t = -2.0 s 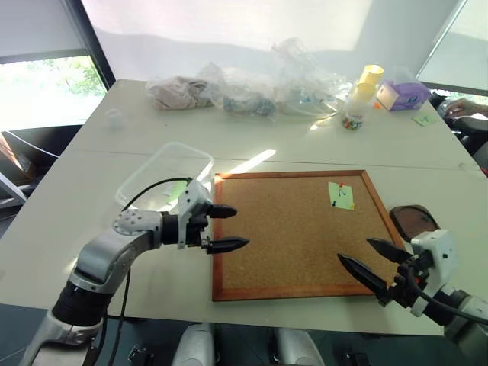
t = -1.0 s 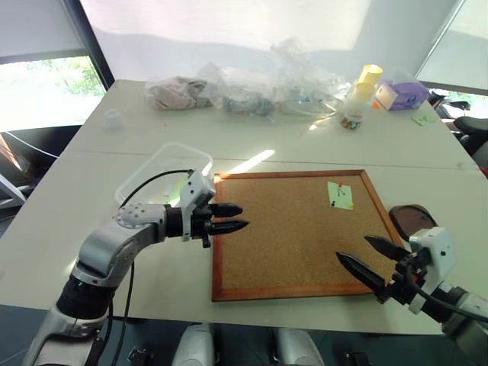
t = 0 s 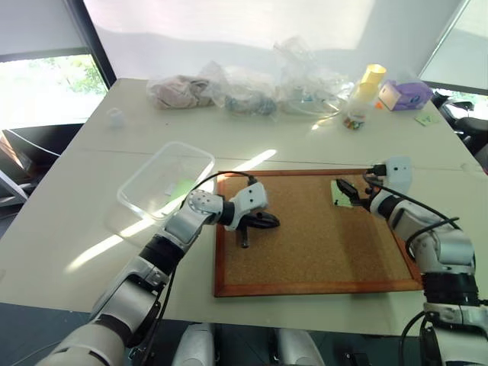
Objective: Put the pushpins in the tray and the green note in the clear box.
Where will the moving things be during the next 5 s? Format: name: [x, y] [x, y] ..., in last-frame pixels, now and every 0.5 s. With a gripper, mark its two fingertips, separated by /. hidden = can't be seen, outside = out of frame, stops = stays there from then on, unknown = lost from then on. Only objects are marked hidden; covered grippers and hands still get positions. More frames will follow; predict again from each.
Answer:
red pushpin: hidden [343, 184] [343, 184] [345, 183] [345, 181] [377, 192] [414, 209] [414, 217] [411, 216] [417, 219] [413, 220]
right gripper: [335, 179]/[367, 176] [339, 178]/[355, 178] [341, 181]/[346, 180] [342, 181]/[347, 180] [343, 179]/[348, 179] [375, 190]/[379, 189] [413, 206]/[416, 206] [412, 214]/[415, 213] [408, 213]/[413, 212] [414, 215]/[419, 214] [409, 215]/[416, 214]

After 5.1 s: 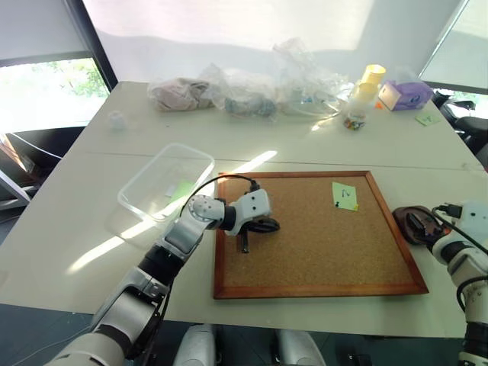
yellow pushpin: [356, 207] [356, 207] hidden [357, 207] [364, 202] [371, 197] [389, 198] [421, 216] [416, 213] hidden hidden
right gripper: [408, 215]/[416, 213] [411, 197]/[451, 199] [348, 194]/[378, 192] [337, 203]/[367, 201] [351, 199]/[371, 197] [365, 195]/[375, 194] [387, 196]/[391, 195] [417, 215]/[425, 214] [399, 207]/[425, 206] [380, 188]/[416, 188] [345, 190]/[369, 189]

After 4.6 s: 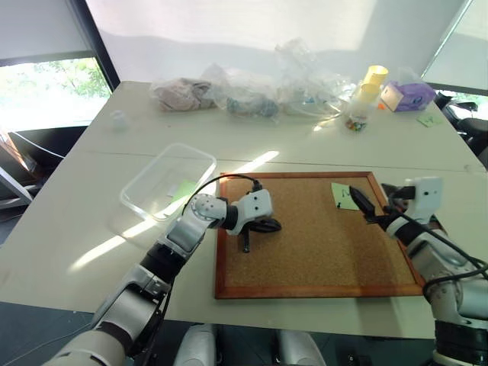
black pushpin: [339, 205] [339, 205] [338, 204] [340, 200] [350, 187] [348, 183] [340, 173] [332, 173] [348, 175] [421, 203] [416, 205]
green note: [345, 197] [345, 196] [345, 196] [348, 194] [357, 184] [353, 180] [348, 167] [340, 166] [331, 172] [307, 209] [309, 204]
left gripper: [280, 224]/[282, 227] [280, 224]/[282, 227] [280, 224]/[282, 227] [280, 224]/[281, 227] [282, 214]/[285, 220] [300, 170]/[312, 179] [319, 165]/[340, 151] [329, 170]/[346, 159] [332, 171]/[336, 170] [310, 207]/[313, 207] [311, 201]/[314, 202]
right gripper: [349, 186]/[381, 184] [344, 191]/[367, 190] [339, 196]/[352, 196] [338, 197]/[343, 197] [349, 185]/[353, 184] [346, 182]/[350, 181] [338, 172]/[342, 171] [330, 172]/[334, 170] [345, 174]/[349, 172] [419, 201]/[423, 201] [414, 204]/[419, 203]

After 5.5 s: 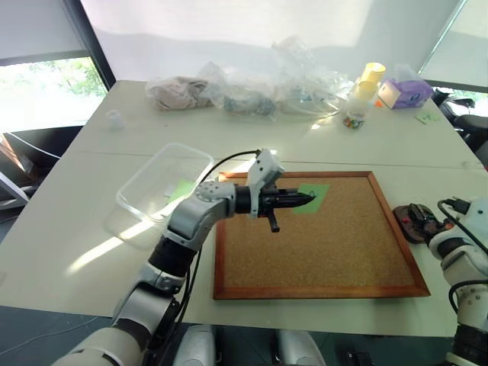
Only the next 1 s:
green note: [311, 198] [274, 181] [231, 158]
left gripper: [313, 196]/[316, 197] [276, 179]/[278, 181] [231, 156]/[234, 158]
right gripper: [409, 206]/[414, 205] [370, 200]/[387, 193] [320, 192]/[345, 177]

